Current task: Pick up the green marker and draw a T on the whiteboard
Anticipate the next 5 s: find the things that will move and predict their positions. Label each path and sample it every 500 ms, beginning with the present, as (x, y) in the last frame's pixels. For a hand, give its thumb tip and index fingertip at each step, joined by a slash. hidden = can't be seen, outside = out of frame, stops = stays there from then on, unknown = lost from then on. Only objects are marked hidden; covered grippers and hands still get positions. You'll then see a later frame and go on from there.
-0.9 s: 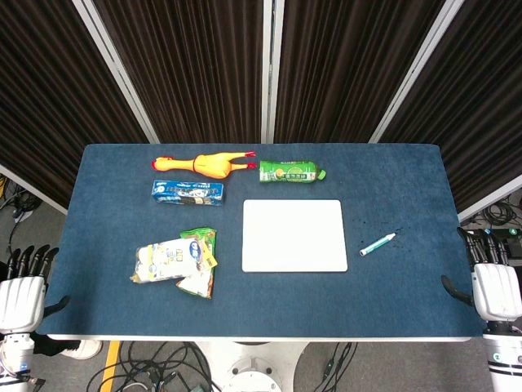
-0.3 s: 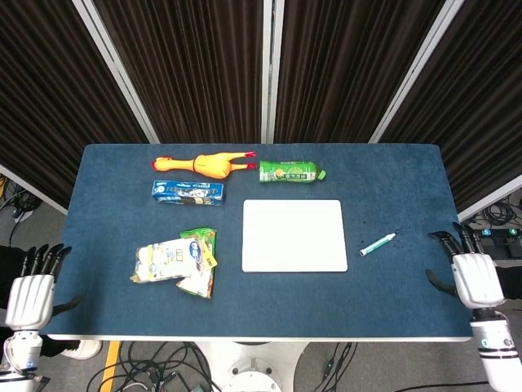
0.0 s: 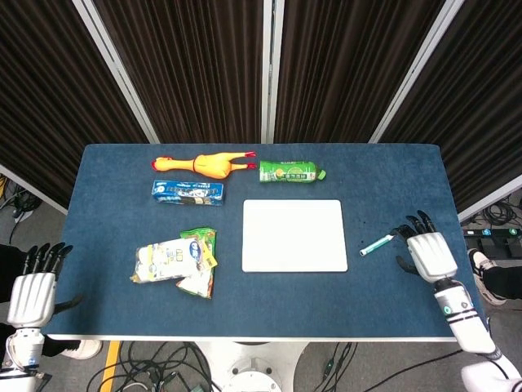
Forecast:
green marker: (378, 244) (378, 244) (378, 244) (378, 246) (370, 242) (326, 234) (292, 233) (285, 232) (284, 234) (283, 228) (286, 224)
left robot hand: (82, 297)/(72, 247) (77, 304)/(66, 252) (80, 303)/(68, 252) (78, 305)/(68, 252) (78, 305)/(68, 252) (80, 304)/(67, 254) (75, 309)/(63, 256) stops
right robot hand: (397, 257)/(391, 234) (372, 250)/(363, 238) (371, 250)/(363, 238) (370, 250)/(363, 238) (365, 247)/(356, 235) (325, 237)/(324, 228) (292, 234)/(293, 225) (284, 234)/(285, 225) (283, 236)/(284, 227) (282, 232)/(282, 222) (287, 228)/(287, 218)

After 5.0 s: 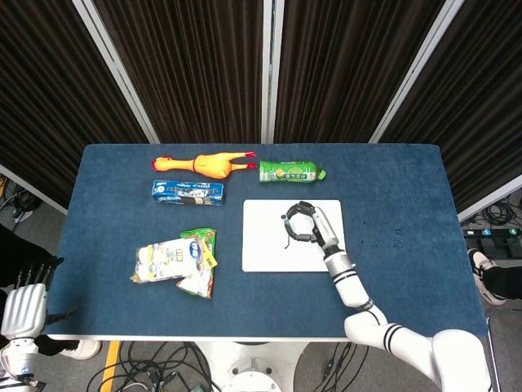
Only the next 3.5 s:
green marker: (286, 224) (272, 226) (272, 225) (285, 225) (287, 229) (305, 229) (353, 226) (379, 230)
right robot hand: (287, 228)/(287, 218) (272, 229)/(272, 220) (272, 228)/(272, 218) (283, 229)/(283, 219) (285, 233)/(285, 222) (301, 232)/(301, 222) (349, 231)/(344, 220) (373, 236)/(364, 225)

